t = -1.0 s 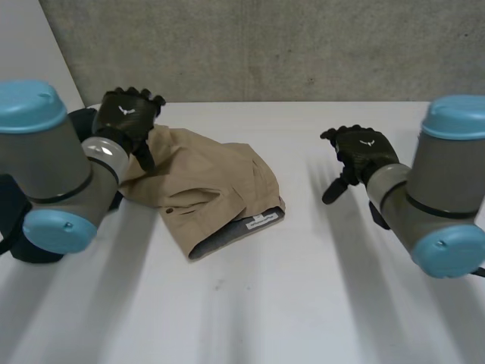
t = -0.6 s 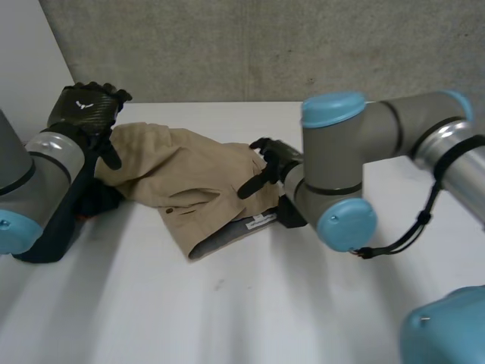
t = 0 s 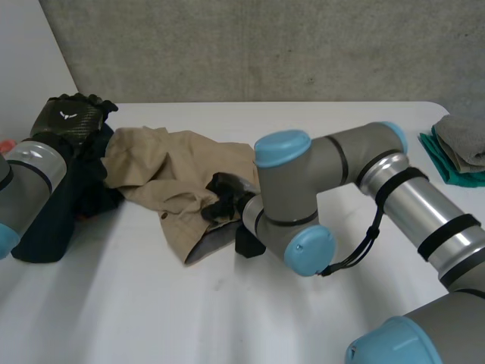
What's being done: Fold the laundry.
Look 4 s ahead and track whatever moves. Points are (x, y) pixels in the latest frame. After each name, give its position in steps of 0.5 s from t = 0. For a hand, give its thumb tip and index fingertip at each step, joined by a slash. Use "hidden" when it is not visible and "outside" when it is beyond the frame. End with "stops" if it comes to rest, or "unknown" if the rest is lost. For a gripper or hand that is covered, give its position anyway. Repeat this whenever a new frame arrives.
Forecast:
khaki shorts: (196, 184) (224, 182) (230, 171) (227, 88) (233, 50) (248, 145) (254, 184) (260, 197) (276, 231)
left robot hand: (99, 166)/(114, 108) (158, 212)/(172, 155) (160, 152)/(169, 118) outside outside (192, 241)/(211, 201) (187, 237)/(206, 200) (176, 246)/(199, 212) (163, 277)/(191, 244)
right robot hand: (205, 214)/(210, 189) (238, 166)/(236, 144) (315, 148)/(302, 126) outside outside (350, 230)/(330, 205) (353, 229)/(333, 203) (367, 240)/(344, 215) (395, 270)/(364, 250)

